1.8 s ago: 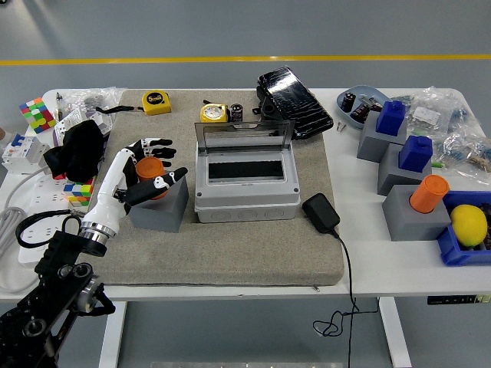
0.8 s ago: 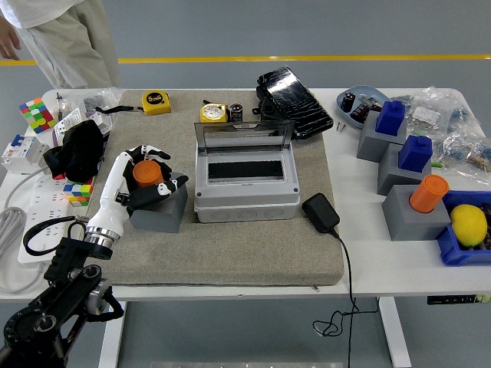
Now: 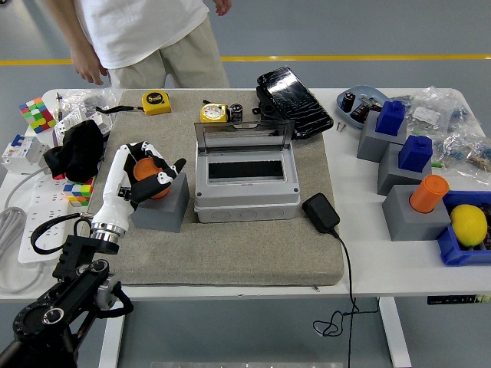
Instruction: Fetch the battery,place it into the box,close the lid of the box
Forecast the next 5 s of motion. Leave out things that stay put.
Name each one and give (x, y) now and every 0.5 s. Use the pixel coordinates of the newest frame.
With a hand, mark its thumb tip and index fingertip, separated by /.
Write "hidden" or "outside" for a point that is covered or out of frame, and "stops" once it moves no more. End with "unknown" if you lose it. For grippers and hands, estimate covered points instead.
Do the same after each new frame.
orange cylindrical battery: (151, 179) (177, 168) (245, 175) (250, 172) (248, 166) (232, 169) (221, 171) (220, 171) (220, 171) (224, 171) (241, 172)
white and black robot hand: (184, 161)/(166, 168) (221, 156)/(195, 156) (285, 186)/(272, 156) (286, 189)/(276, 154) (283, 186)/(273, 148) (297, 179)/(285, 142) (303, 171)/(294, 136) (275, 167)/(264, 135) (222, 167)/(209, 141) (235, 184)/(223, 159) (280, 184)/(267, 160)
human hand on the left: (105, 74)/(101, 84) (143, 63)/(142, 68) (143, 60)/(143, 65) (142, 66)/(141, 73) (140, 71)/(140, 78) stops
human hand on the right: (218, 9)/(220, 15) (264, 67)/(268, 83) (232, 117)/(241, 133) (232, 117)/(241, 136) (232, 117)/(241, 138) stops

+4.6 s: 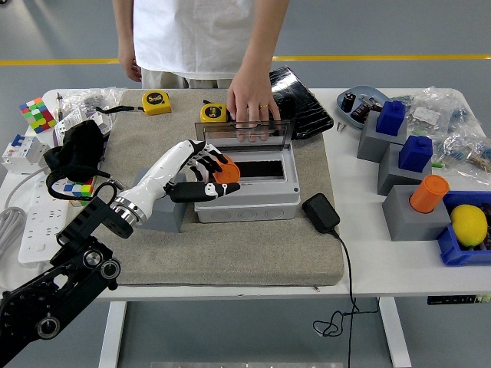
orange cylindrical battery: (226, 171) (245, 172) (249, 171) stops
tinted transparent box lid: (244, 136) (244, 136) (244, 136) (244, 136) (244, 136) (247, 150) (250, 165) stops
white and black robot hand: (239, 186)/(226, 162) (290, 183)/(278, 159) (295, 153)/(283, 127) (274, 134)/(261, 98) (263, 143)/(250, 108) (274, 160)/(261, 125) (282, 177)/(270, 148) (235, 118)/(221, 88) (148, 100)/(137, 79) (72, 100)/(64, 89) (69, 112)/(65, 103)
human hand on the left: (140, 73)/(140, 81) (138, 72)/(139, 81) (138, 73)/(140, 82) (138, 74)/(140, 82) (138, 74)/(139, 83) (137, 74)/(138, 83) (138, 74)/(138, 83) (142, 61)/(140, 68) (80, 32)/(77, 39) (17, 7)/(14, 14) outside
human hand on the right: (232, 117)/(241, 140) (232, 117)/(241, 140) (232, 117)/(241, 140) (232, 117)/(241, 140) (232, 117)/(241, 140) (231, 116)/(241, 140) (234, 119)/(238, 141) (242, 120)/(240, 142) (134, 73)/(136, 90) (25, 27)/(32, 38) outside

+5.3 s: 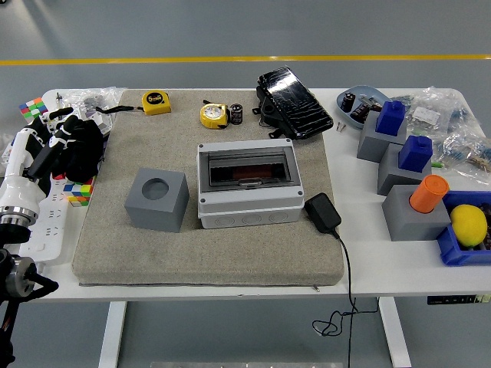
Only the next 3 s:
white and black robot hand: (76, 118)/(72, 110) (78, 120)/(74, 111) (77, 116)/(72, 108) (69, 111)/(64, 103) (65, 111)/(60, 103) stops

